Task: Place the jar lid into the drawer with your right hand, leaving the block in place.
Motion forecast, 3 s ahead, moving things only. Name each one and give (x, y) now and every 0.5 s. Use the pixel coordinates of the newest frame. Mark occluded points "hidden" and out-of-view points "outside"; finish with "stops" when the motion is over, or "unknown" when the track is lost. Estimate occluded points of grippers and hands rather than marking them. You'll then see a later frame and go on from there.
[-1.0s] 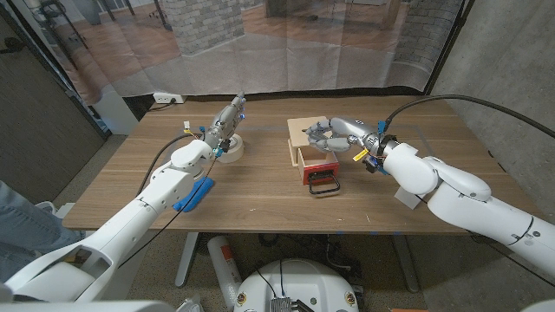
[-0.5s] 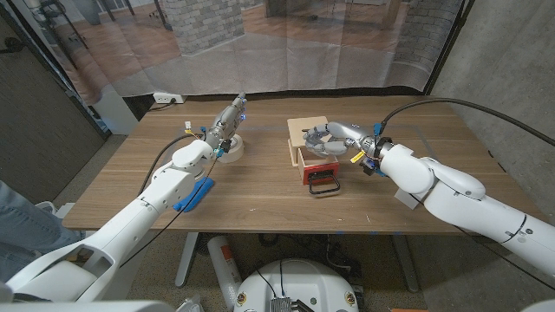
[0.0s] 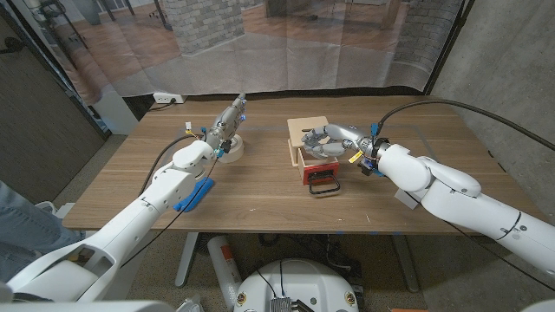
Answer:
silver jar lid: (314, 151) (313, 151) (313, 151) (312, 152) (314, 157) (317, 164) (317, 164)

